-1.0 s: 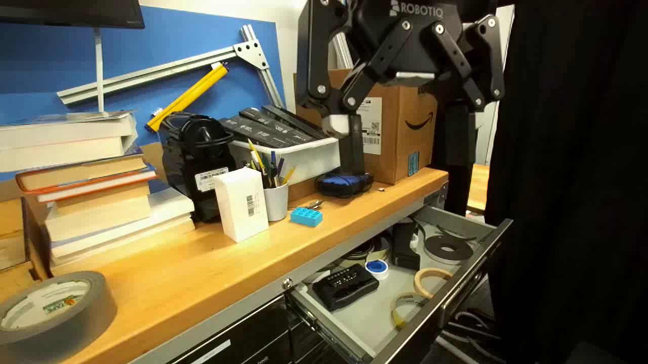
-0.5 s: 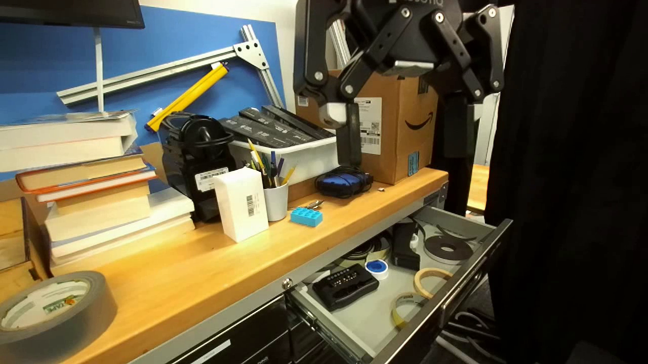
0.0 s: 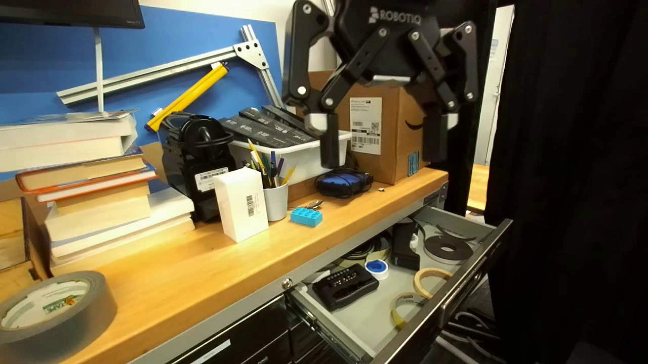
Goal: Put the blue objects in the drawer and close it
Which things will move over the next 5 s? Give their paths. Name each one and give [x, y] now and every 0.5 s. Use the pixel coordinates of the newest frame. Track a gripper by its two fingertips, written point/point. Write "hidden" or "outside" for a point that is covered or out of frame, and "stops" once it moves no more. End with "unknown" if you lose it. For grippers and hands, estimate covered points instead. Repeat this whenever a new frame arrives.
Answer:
gripper: [431, 158]/[337, 165] [336, 178]/[269, 180] [333, 200]/[280, 203] [336, 206]/[291, 205] [338, 214]/[296, 211] [338, 221]/[298, 217] [326, 218]/[308, 215] [332, 223]/[330, 222] [345, 222]/[322, 216] [339, 210]/[309, 193] [341, 221]/[314, 204]

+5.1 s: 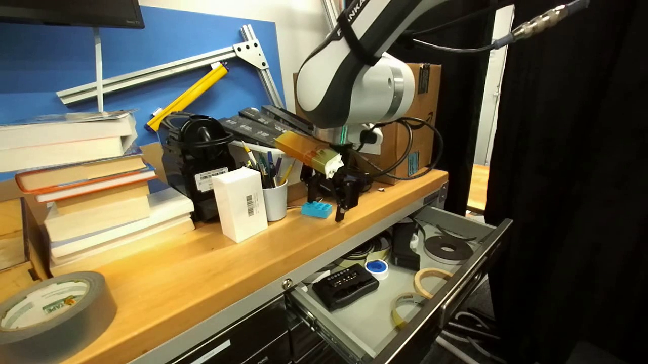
blue toy brick: [317, 209] [329, 214] [341, 219] [346, 241] [345, 272] [345, 285] [345, 285] [341, 283] [325, 273] hidden hidden
grey drawer with black front: [401, 281] [401, 281] [401, 281] [401, 281] [401, 281] [401, 281] [401, 281] [395, 279] [368, 268] [345, 259] [341, 257]
gripper: [339, 220]/[313, 204] [332, 212]/[317, 202] [343, 214]/[333, 209] [382, 233]/[371, 229] [403, 266]/[393, 261] [468, 287]/[423, 280] [534, 333]/[465, 339] [543, 360]/outside [464, 318]/[415, 313] [424, 314]/[386, 306] [406, 307]/[374, 290]

